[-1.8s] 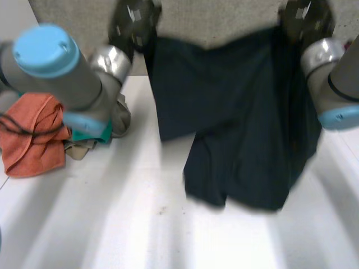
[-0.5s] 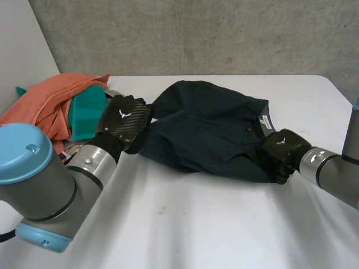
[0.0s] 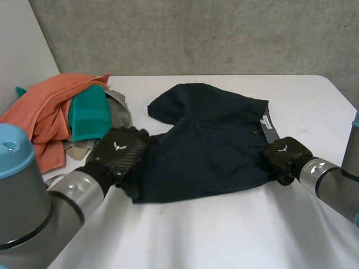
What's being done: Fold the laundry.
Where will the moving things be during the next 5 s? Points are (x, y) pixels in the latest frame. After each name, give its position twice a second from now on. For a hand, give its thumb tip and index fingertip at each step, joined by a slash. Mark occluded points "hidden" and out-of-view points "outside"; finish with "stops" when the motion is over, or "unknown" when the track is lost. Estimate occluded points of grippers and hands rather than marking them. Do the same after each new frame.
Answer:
dark navy shorts: (205, 145) (206, 146) (207, 146) (208, 144) (212, 123) (222, 76) (225, 73) (219, 136) (213, 199) (210, 124) (206, 50)
left robot hand: (136, 196)/(153, 160) (146, 200)/(158, 174) (150, 203)/(160, 183) (147, 202)/(158, 182) (146, 200)/(157, 180) outside outside outside (154, 268)/(157, 258) (146, 172)/(150, 157) (137, 75)/(143, 57)
right robot hand: (279, 178)/(264, 159) (281, 178)/(268, 158) (283, 177)/(272, 156) (286, 174)/(275, 154) (297, 139)/(287, 120) (319, 56)/(311, 45) (327, 46)/(319, 37) (313, 143)/(302, 129) (300, 241)/(285, 221) (293, 156)/(281, 135) (287, 72)/(277, 49)

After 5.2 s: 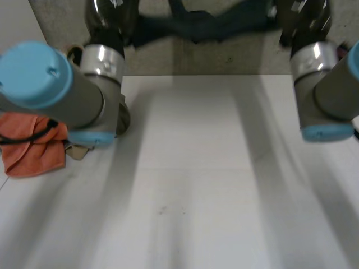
dark navy shorts: (205, 20) (205, 134) (209, 193) (206, 193) (205, 193) (204, 191) (202, 187) (204, 182) (208, 181) (213, 179) (213, 181)
left robot hand: (134, 37)/(140, 17) (141, 184)/(154, 167) (149, 238)/(163, 199) (146, 160)/(162, 133) (140, 160)/(153, 140) (136, 160)/(149, 139) (139, 203)/(155, 169) (145, 248)/(160, 209) (149, 201)/(161, 171) (153, 154)/(163, 133) (153, 163)/(163, 145)
right robot hand: (284, 38)/(275, 14) (265, 168)/(254, 152) (292, 225)/(277, 207) (287, 213)/(272, 195) (286, 214)/(271, 196) (283, 205)/(267, 186) (278, 181)/(261, 160) (278, 166)/(261, 143) (286, 167)/(267, 140) (294, 169)/(273, 136) (299, 184)/(269, 154)

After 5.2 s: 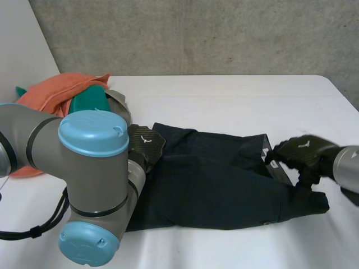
dark navy shorts: (213, 182) (211, 179) (219, 180) (223, 109) (219, 79) (221, 159) (230, 191) (229, 193) (228, 192) (224, 193) (224, 192)
left robot hand: (153, 167)/(163, 150) (144, 170)/(157, 151) (143, 172)/(157, 149) (142, 97)/(154, 76) (142, 90)/(153, 70) (153, 194)/(166, 173) (160, 195)/(174, 174) (153, 170)/(175, 137) (155, 169)/(169, 152) (151, 189)/(163, 170) (164, 198)/(181, 167)
right robot hand: (301, 191)/(268, 161) (314, 170)/(294, 144) (320, 161)/(301, 142) (319, 92)/(305, 75) (305, 81)/(295, 64) (297, 182)/(282, 163) (321, 202)/(305, 183) (316, 204)/(299, 183) (314, 207)/(298, 187) (312, 206)/(295, 184) (313, 198)/(295, 175)

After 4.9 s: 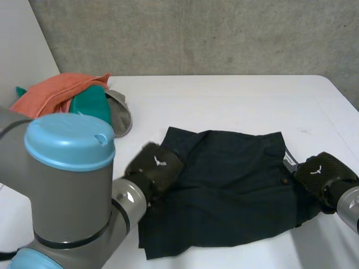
dark navy shorts: (224, 193) (221, 189) (226, 161) (233, 158) (240, 163) (233, 165) (224, 166) (221, 172) (221, 176) (220, 175) (220, 173)
left robot hand: (163, 199)/(181, 165) (171, 194)/(184, 174) (171, 137)/(179, 123) (169, 135)/(181, 105) (167, 151)/(186, 100) (180, 144)/(202, 92) (197, 132)/(220, 83) (197, 155)/(213, 122) (193, 174)/(203, 151) (192, 175)/(203, 152) (184, 156)/(200, 111)
right robot hand: (312, 202)/(295, 179) (316, 181)/(296, 156) (295, 135)/(282, 118) (304, 137)/(291, 121) (322, 153)/(308, 136) (302, 150)/(289, 119) (274, 143)/(261, 96) (260, 164)/(247, 119) (256, 182)/(242, 143) (254, 185)/(238, 147) (284, 157)/(282, 106)

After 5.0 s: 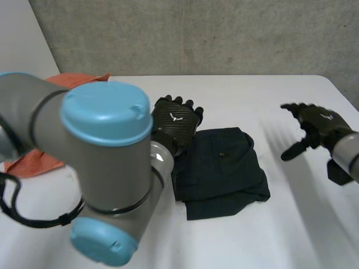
dark navy shorts: (220, 173) (220, 173) (257, 145) (314, 110) (334, 113) (337, 118) stops
orange towel: (44, 120) (44, 120) (44, 120) (44, 120) (44, 120) (44, 120) (48, 120) (87, 134) (131, 151) (143, 149) (151, 141)
teal shirt: (79, 112) (79, 112) (79, 112) (79, 112) (79, 112) (80, 112) (84, 109) (108, 96) (150, 115) (165, 136) (165, 136)
grey towel: hidden (101, 120) (101, 120) (101, 120) (101, 120) (101, 120) (104, 120) (84, 134) (70, 147) (73, 147) (73, 147)
left robot hand: (184, 156)/(200, 111) (185, 192)/(208, 133) (183, 179)/(206, 120) (193, 169)/(218, 107) (212, 172)/(243, 107) (190, 144)/(213, 78) (122, 128)/(136, 90) (101, 86)/(109, 62) (120, 110)/(132, 70) (142, 133)/(156, 89) (173, 113)/(187, 76)
right robot hand: (284, 157)/(282, 106) (263, 189)/(240, 152) (292, 161)/(278, 135) (335, 128)/(326, 101) outside outside outside (269, 183)/(237, 135) (274, 173)/(246, 122) (284, 159)/(258, 107) (298, 142)/(274, 86)

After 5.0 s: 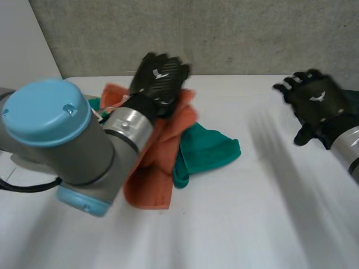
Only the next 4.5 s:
orange towel: (151, 141) (200, 166) (196, 175) (248, 180) (269, 183) (268, 184) (266, 184) stops
teal shirt: (165, 136) (157, 131) (157, 130) (159, 130) (159, 129) (145, 125) (113, 114) (80, 104) (49, 96) (31, 92)
grey towel: (73, 147) (74, 147) (76, 149) (76, 149) (76, 149) (77, 147) (80, 142) (83, 137) (77, 132) (70, 129)
beige garment: (57, 120) (57, 120) (57, 120) (57, 120) (57, 120) (57, 121) (57, 122) (57, 123) (61, 126) (65, 128)
left robot hand: (173, 113)/(187, 76) (213, 152)/(232, 96) (134, 133)/(149, 87) (144, 136)/(163, 92) (160, 145)/(177, 114) (163, 148)/(175, 131) (142, 138)/(151, 122) (121, 127)/(128, 113) (88, 112)/(89, 90) (63, 101)/(61, 71)
right robot hand: (298, 142)/(274, 86) (281, 160)/(258, 106) (220, 225)/(183, 176) (308, 178)/(284, 146) (344, 166)/(325, 134) (337, 176)/(316, 135) (318, 182)/(293, 137) (300, 188)/(270, 138) (292, 190)/(260, 139) (292, 190)/(260, 138)

